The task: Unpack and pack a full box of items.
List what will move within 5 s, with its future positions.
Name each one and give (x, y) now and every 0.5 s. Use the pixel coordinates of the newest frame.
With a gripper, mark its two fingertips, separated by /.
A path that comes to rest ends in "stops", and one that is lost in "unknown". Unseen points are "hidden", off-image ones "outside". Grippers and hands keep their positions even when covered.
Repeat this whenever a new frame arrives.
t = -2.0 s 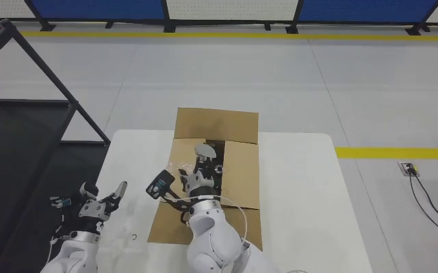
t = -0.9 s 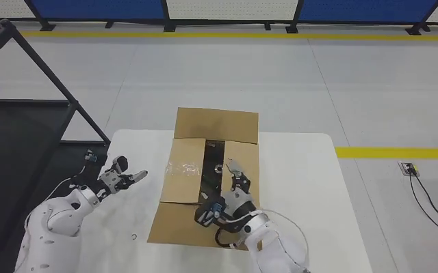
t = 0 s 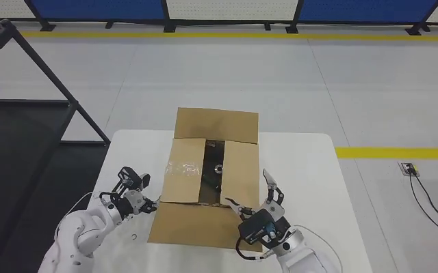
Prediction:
brown cardboard box: (211, 175) (223, 178) (229, 178) stops
clear packing tape strip: (180, 169) (191, 177) (199, 181) (201, 182) (201, 182) (201, 182) (201, 182) (201, 183) (200, 183) (196, 185) (194, 186)
metal bearing ring: (219, 169) (224, 169) (229, 169) stops
green and black hand tool: (213, 185) (223, 187) (229, 186) stops
robot's left gripper: (147, 175)/(170, 200) (163, 180)/(185, 210) (175, 181)/(196, 213) (157, 177)/(169, 203) (159, 179)/(169, 204) (175, 183)/(182, 208) (180, 183)/(185, 199) (183, 188)/(186, 196) (182, 191)/(183, 196) (177, 195)/(177, 196) (174, 197)/(174, 197)
robot's right gripper: (224, 202)/(266, 169) (231, 196)/(278, 169) (235, 194)/(283, 169) (231, 191)/(278, 165) (231, 193)/(279, 168) (234, 196)/(282, 172) (234, 197)/(283, 173) (235, 196)/(283, 173) (234, 195)/(283, 172) (233, 194)/(281, 170) (232, 193)/(280, 168)

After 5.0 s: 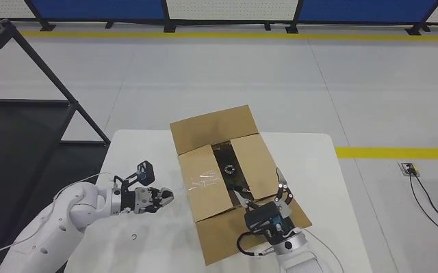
clear packing tape strip: (194, 186) (189, 186) (183, 186) (183, 186) (183, 186) (185, 186) (184, 187) (184, 187) (185, 187) stops
robot's left gripper: (174, 197)/(174, 197) (169, 197)/(169, 198) (163, 199)/(164, 200) stops
robot's right gripper: (232, 193)/(280, 168) (230, 191)/(277, 166) (227, 193)/(272, 165) (211, 221)/(245, 177) (206, 229)/(233, 181) (206, 205)/(225, 177) (211, 190)/(212, 190) (215, 184)/(215, 184) (209, 201)/(230, 170) (215, 199)/(231, 178) (212, 193)/(229, 186)

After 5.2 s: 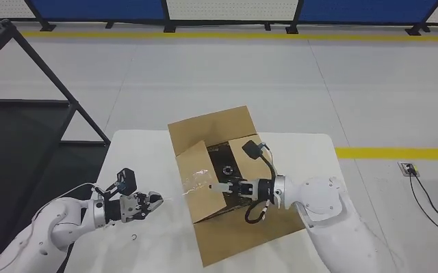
brown cardboard box: (228, 179) (228, 179) (228, 178) (229, 177) (230, 175) (232, 173) (233, 171) stops
clear packing tape strip: (187, 188) (185, 188) (184, 187) (183, 187) (181, 187) (178, 188) (174, 189) (172, 190) (168, 192) (168, 196) (170, 199)
green and black hand tool: (229, 187) (229, 187) (229, 186) (229, 186) (230, 184) (232, 182) (233, 181) stops
robot's left gripper: (164, 199)/(164, 199) (163, 199)/(163, 199) (162, 200)/(162, 200) (159, 202)/(159, 202) (156, 203)/(156, 204) (151, 203)/(151, 204) (146, 205)/(146, 205) (141, 208)/(142, 209) (136, 210)/(137, 210) (124, 198)/(138, 227) (123, 197)/(138, 229)
robot's right gripper: (210, 187)/(228, 186) (205, 195)/(217, 196) (210, 193)/(211, 193) (213, 191)/(213, 191) (216, 189)/(216, 189) (217, 185)/(218, 185) (219, 184)/(219, 184) stops

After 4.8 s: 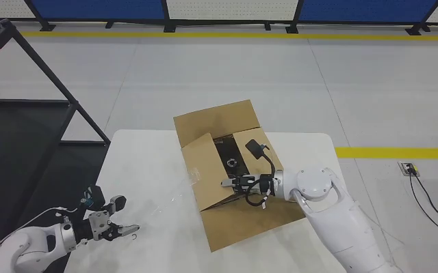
robot's left gripper: (123, 197)/(138, 230) (122, 196)/(138, 229) (122, 190)/(139, 223) (122, 187)/(140, 218) (122, 185)/(143, 214) (117, 183)/(140, 208) (111, 185)/(136, 208) (109, 187)/(134, 210) stops
robot's right gripper: (221, 183)/(221, 183) (222, 181)/(222, 181) (222, 173)/(233, 180) (225, 167)/(226, 167) (196, 169)/(196, 169) (194, 163)/(194, 163) (191, 162)/(191, 162) (186, 161)/(186, 161) (188, 162)/(189, 163) (192, 166)/(192, 166) (192, 165)/(192, 165)

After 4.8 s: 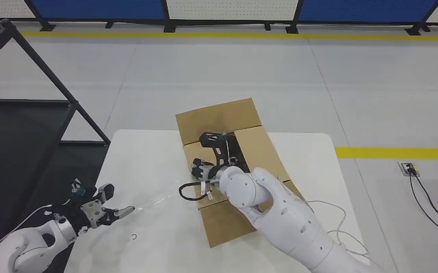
clear packing tape strip: (168, 192) (166, 193) (176, 195) (178, 195) (178, 195) (178, 195) (181, 195) (184, 197) (183, 195) stops
robot's left gripper: (110, 186)/(134, 210) (107, 185)/(132, 209) (104, 184)/(129, 208) (106, 185)/(130, 210) (109, 186)/(133, 211) (118, 186)/(138, 213) (162, 194)/(169, 229) (167, 196)/(175, 229) (162, 203)/(187, 222) (136, 199)/(176, 208) (145, 200)/(184, 211)
robot's right gripper: (191, 166)/(192, 166) (193, 165)/(193, 165) (193, 164)/(193, 164) (192, 161)/(192, 161) (193, 158)/(193, 158) (208, 148)/(208, 148) (257, 150)/(257, 150) (256, 156)/(260, 159) (261, 160)/(263, 160) (258, 157)/(261, 158) (253, 156)/(258, 157)

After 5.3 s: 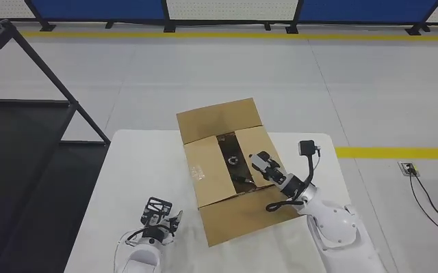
clear packing tape strip: (181, 193) (176, 191) (171, 191) stops
robot's left gripper: (145, 200)/(184, 212) (130, 199)/(169, 205) (117, 196)/(159, 199) (108, 191)/(152, 193) (99, 198)/(144, 199) (79, 216)/(128, 210) (59, 233)/(111, 222) (55, 235)/(108, 223) (135, 209)/(181, 223) (171, 217)/(208, 253) (177, 220)/(213, 259)
robot's right gripper: (251, 157)/(256, 157) (250, 156)/(256, 157) (251, 156)/(256, 157) (255, 156)/(259, 157) (256, 154)/(260, 156) (255, 151)/(258, 154) (253, 152)/(258, 154) (253, 154)/(258, 156) (261, 155)/(262, 157) (268, 152)/(268, 156) (271, 153)/(269, 157)

